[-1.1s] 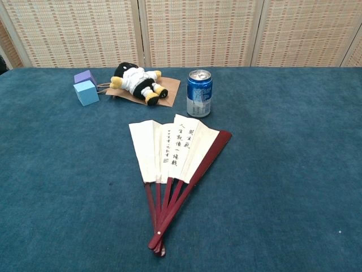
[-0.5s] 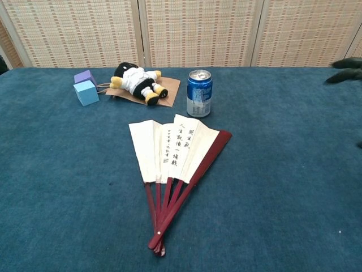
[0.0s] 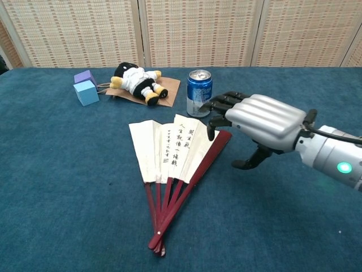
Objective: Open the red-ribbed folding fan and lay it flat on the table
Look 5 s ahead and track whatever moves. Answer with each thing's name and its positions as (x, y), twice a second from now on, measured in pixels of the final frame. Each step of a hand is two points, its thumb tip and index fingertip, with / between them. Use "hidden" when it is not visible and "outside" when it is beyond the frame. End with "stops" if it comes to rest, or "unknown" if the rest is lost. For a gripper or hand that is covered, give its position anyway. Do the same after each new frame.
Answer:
red-ribbed folding fan: (173, 167) (173, 167) (173, 167) (169, 163) (156, 130) (129, 82) (87, 65) (62, 64) (49, 66) (46, 67) (58, 60)
left robot hand: outside outside outside outside outside outside (12, 129)/(29, 98) (36, 126)/(44, 99) (55, 119)/(44, 98) (61, 111)/(41, 97) (49, 103)/(29, 92)
right robot hand: (233, 164)/(211, 139) (212, 181)/(193, 159) (203, 178)/(191, 162) (195, 167)/(184, 156) (179, 113)/(171, 106) (157, 43)/(146, 31) (113, 29)/(107, 16) (86, 27)/(82, 13) (72, 29)/(69, 15) (69, 28)/(66, 14) (80, 15)/(78, 1)

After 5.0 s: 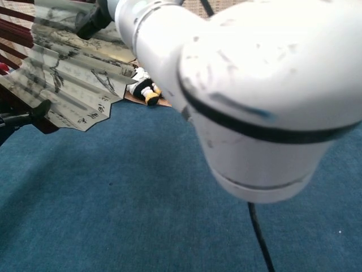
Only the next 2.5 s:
red-ribbed folding fan: (58, 60) (87, 59) (116, 79) (140, 102) (152, 121) (156, 147)
left robot hand: (49, 103)/(29, 92) (30, 101)/(21, 87) (21, 111)/(21, 98) (18, 125)/(10, 106) (8, 127)/(10, 98) (8, 146)/(16, 113)
right robot hand: (80, 15)/(78, 1) (140, 28)/(134, 21) (196, 66)/(188, 59) (213, 108)/(204, 100) (221, 123)/(205, 109) (266, 157)/(234, 96)

